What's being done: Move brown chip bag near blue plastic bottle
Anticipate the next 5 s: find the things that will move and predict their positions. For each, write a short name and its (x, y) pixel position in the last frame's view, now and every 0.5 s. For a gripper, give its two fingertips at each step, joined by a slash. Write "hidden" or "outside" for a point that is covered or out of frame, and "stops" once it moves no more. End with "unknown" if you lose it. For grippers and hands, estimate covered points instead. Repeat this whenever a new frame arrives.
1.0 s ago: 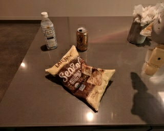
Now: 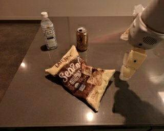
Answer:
brown chip bag: (81, 77) (81, 77) (81, 77) (81, 77) (80, 80) (76, 78) (68, 74) (57, 69) (49, 63) (50, 58) (52, 54)
robot gripper: (124, 79)/(123, 72) (104, 84)/(103, 76) (88, 90)/(89, 80) (78, 92)/(80, 82) (76, 88)/(78, 81) (72, 81)/(74, 77) (64, 75)/(65, 72) (53, 70)/(55, 66) (45, 64)/(47, 60) (46, 58)/(48, 55) (48, 54)/(50, 51)

